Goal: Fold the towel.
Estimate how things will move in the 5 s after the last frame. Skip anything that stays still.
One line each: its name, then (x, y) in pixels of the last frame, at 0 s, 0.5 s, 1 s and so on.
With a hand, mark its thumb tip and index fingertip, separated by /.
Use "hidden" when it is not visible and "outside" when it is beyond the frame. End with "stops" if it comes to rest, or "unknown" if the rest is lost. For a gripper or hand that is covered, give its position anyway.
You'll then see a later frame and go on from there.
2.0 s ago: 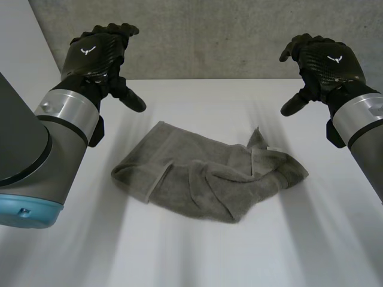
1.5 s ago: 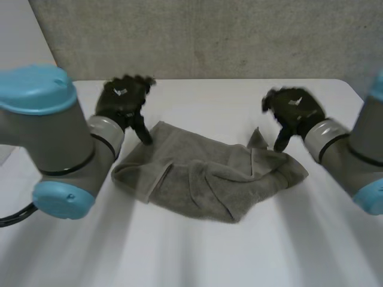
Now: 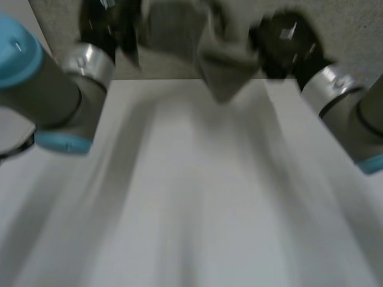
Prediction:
gray towel: (200, 43) (205, 168) (207, 169) (207, 169) (223, 157) (222, 116) (215, 49) (204, 116) (203, 141) (202, 141) (218, 108)
left hand: (130, 53)/(137, 27) (124, 172)/(136, 143) (134, 190)/(155, 149) (141, 178)/(153, 149) (130, 143)/(138, 115) (113, 103)/(127, 67) outside (123, 128)/(138, 103) (120, 167)/(134, 147) (113, 166)/(124, 147) (81, 92)/(98, 61)
right hand: (269, 75)/(253, 45) (267, 169)/(247, 148) (274, 176)/(254, 157) (280, 188)/(259, 164) (303, 139)/(283, 117) (320, 118)/(291, 97) outside (272, 124)/(253, 99) (272, 172)/(253, 149) (277, 169)/(260, 146) (321, 85)/(300, 54)

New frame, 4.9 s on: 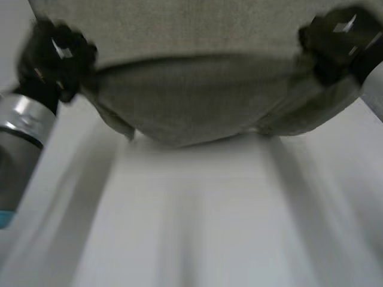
gray towel: (217, 97) (221, 154) (227, 35) (202, 139) (202, 142) (200, 118) (206, 164) (200, 154) (194, 143) stops
left hand: (77, 91)/(93, 60) (101, 96)/(118, 66) (93, 19)/(103, 1) (116, 163)/(129, 141) (116, 167)/(129, 145) (89, 117)/(106, 83) (103, 104)/(120, 74) (108, 131)/(124, 106) (114, 159)/(127, 137) (112, 170)/(125, 150) (100, 170)/(111, 151)
right hand: (323, 81)/(304, 48) (310, 102)/(285, 77) outside (282, 172)/(260, 146) (283, 181)/(261, 155) (315, 114)/(288, 79) (309, 106)/(281, 78) (296, 141)/(272, 116) (284, 175)/(262, 153) (284, 189)/(263, 167) (299, 187)/(281, 162)

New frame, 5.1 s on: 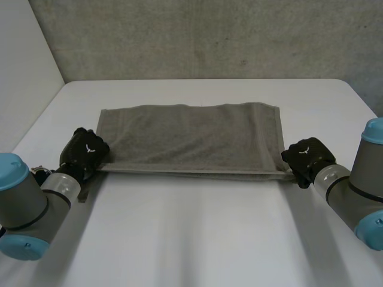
gray towel: (191, 145) (200, 152) (209, 159) (218, 166) (215, 164) (212, 161) (209, 160) (209, 160) (247, 163) (232, 169) (224, 170)
left hand: (97, 170)/(108, 151) (97, 167)/(109, 147) (96, 165)/(111, 144) (96, 163)/(113, 141) (99, 147)/(114, 123) (101, 132)/(115, 105) (102, 135)/(117, 99) (101, 167)/(118, 111) (102, 175)/(119, 116) (118, 181)/(131, 124) (126, 176)/(141, 118)
right hand: (302, 185)/(285, 161) (324, 177)/(304, 150) (346, 169)/(322, 140) (368, 160)/(340, 130) (344, 142)/(322, 109) (320, 124)/(304, 89) (311, 133)/(299, 100) (325, 181)/(313, 160) (374, 167)/(362, 146) (247, 148)/(225, 118) (241, 164)/(218, 132)

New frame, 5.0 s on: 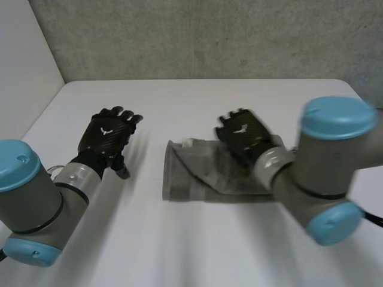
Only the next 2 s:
gray towel: (224, 170) (219, 171) (213, 171) (209, 171) (204, 172)
left hand: (126, 176)/(141, 118) (138, 162)/(153, 100) (150, 149)/(165, 83) (160, 170)/(174, 107) (170, 190)/(184, 131)
right hand: (241, 164)/(218, 132) (244, 162)/(221, 132) (247, 159)/(223, 132) (238, 175)/(217, 142) (230, 190)/(211, 153)

